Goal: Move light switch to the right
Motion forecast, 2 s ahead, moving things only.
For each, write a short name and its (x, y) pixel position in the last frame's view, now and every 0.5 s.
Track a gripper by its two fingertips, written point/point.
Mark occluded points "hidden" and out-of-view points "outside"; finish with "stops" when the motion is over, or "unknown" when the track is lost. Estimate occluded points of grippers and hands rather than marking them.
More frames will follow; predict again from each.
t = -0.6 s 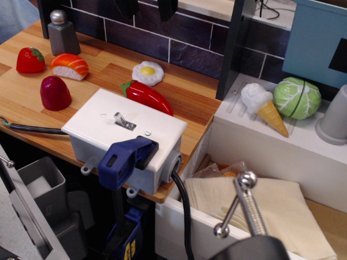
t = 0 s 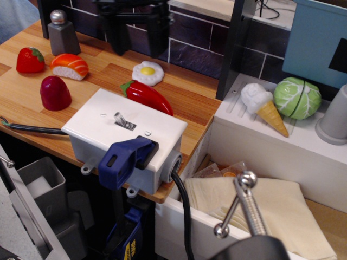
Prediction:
black robot gripper: (123, 53)/(154, 58) (104, 75)/(135, 82) (105, 105)/(136, 114) (111, 121)/(141, 131) (114, 123)/(145, 133)

